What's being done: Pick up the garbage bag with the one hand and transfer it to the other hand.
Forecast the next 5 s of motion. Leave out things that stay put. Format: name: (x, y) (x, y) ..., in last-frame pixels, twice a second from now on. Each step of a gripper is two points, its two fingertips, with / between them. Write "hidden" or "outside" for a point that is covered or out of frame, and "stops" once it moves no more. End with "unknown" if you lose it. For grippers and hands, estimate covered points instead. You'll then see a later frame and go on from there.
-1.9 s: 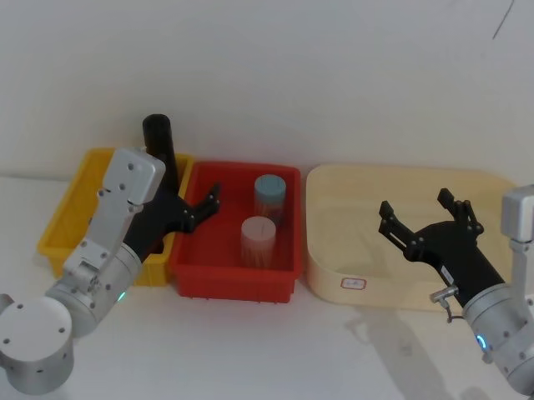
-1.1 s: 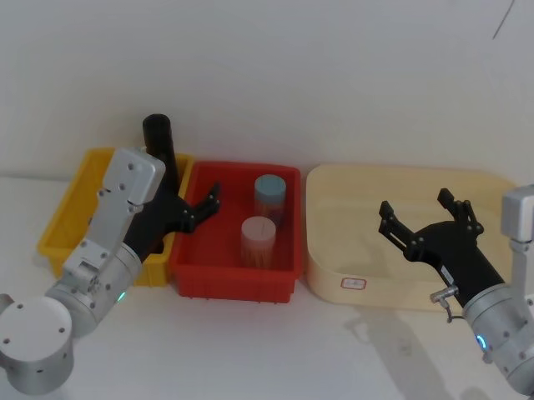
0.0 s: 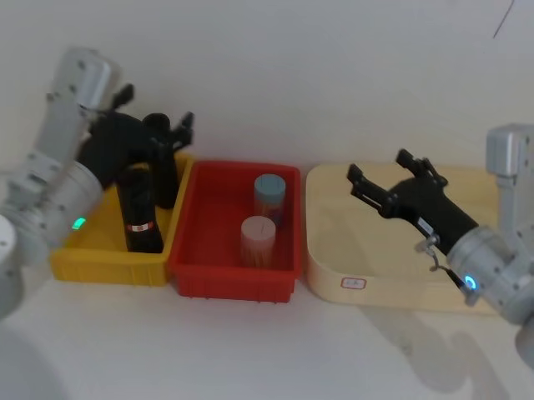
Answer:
robot's left gripper: (135, 84)/(193, 114) (68, 101)/(128, 129) (56, 143)/(111, 171) (73, 161)/(122, 188) (86, 170)/(132, 194) (105, 178)/(148, 201) (115, 177)/(157, 200) (120, 171)/(163, 192) (129, 167)/(170, 188) (140, 169)/(165, 182) (144, 171)/(162, 180)
robot's right gripper: (352, 166)/(400, 151) (300, 146)/(339, 129) (257, 148)/(291, 133) (239, 160)/(271, 144) (230, 173)/(260, 156) (225, 190)/(255, 173) (224, 202)/(254, 183) (231, 205)/(261, 185) (232, 220)/(262, 199) (229, 225)/(260, 202) (227, 212)/(258, 183)

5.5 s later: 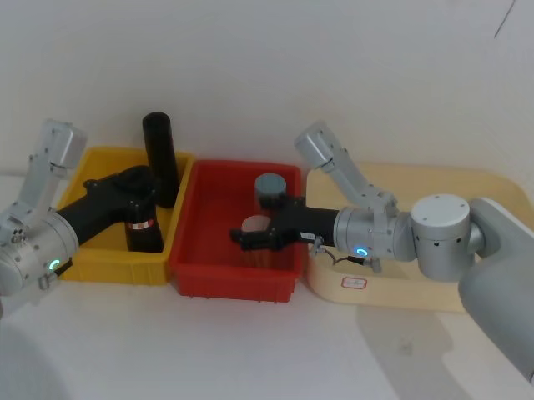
black garbage bag roll with red label: (141, 209) (141, 209) (141, 209) (146, 171) (152, 133) (166, 93) (217, 58) (278, 64) (340, 94) (384, 119) (401, 128)
toothpick jar with pink lid: (259, 242) (259, 241) (259, 241) (266, 210) (274, 178) (293, 147) (353, 129) (411, 161) (411, 232) (401, 236) (398, 238)
robot's left gripper: (145, 171)/(161, 179) (145, 171)/(161, 179) (145, 171)/(161, 179) (145, 169)/(161, 178) (148, 124)/(165, 134) (165, 26)/(185, 38) outside/(242, 9) (292, 8)/(307, 20) (362, 40)/(374, 52) (415, 65)/(426, 77) (427, 75)/(437, 87)
robot's right gripper: (229, 231)/(257, 199) (236, 241)/(262, 209) (239, 241)/(261, 213) (242, 237)/(259, 216) (241, 202)/(259, 180) (279, 132)/(302, 110) (340, 114)/(367, 96) (397, 150)/(426, 138) (421, 185)/(459, 175) (419, 194)/(463, 182) (401, 195)/(443, 177)

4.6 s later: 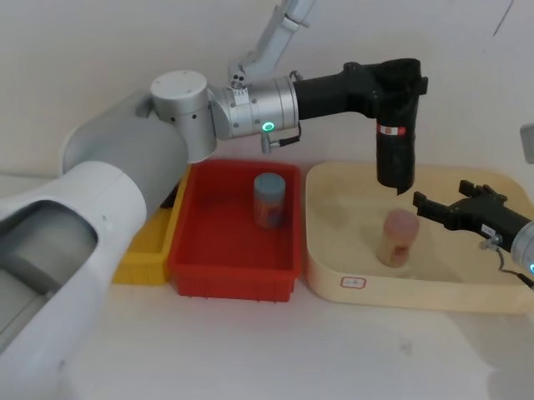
black garbage bag roll with red label: (396, 125) (403, 129) (403, 132) (401, 134) (404, 133) (404, 133) (404, 133) (403, 133) (400, 134) (401, 133) (413, 128)
robot's left gripper: (420, 70)/(430, 82) (428, 76)/(438, 88) (431, 78)/(441, 90) (431, 79)/(441, 90) (431, 79)/(441, 91) (431, 79)/(441, 91) (431, 79)/(441, 91) (431, 79)/(441, 91) (431, 79)/(441, 91) (431, 79)/(442, 91) (426, 72)/(449, 98)
robot's right gripper: (415, 193)/(459, 181) (395, 197)/(435, 177) (374, 201)/(410, 173) (374, 187)/(412, 165) (380, 178)/(421, 165) (379, 169)/(420, 156) (378, 162)/(419, 146) (377, 159)/(411, 145) (383, 156)/(404, 147) (383, 156)/(404, 147) (394, 150)/(415, 141)

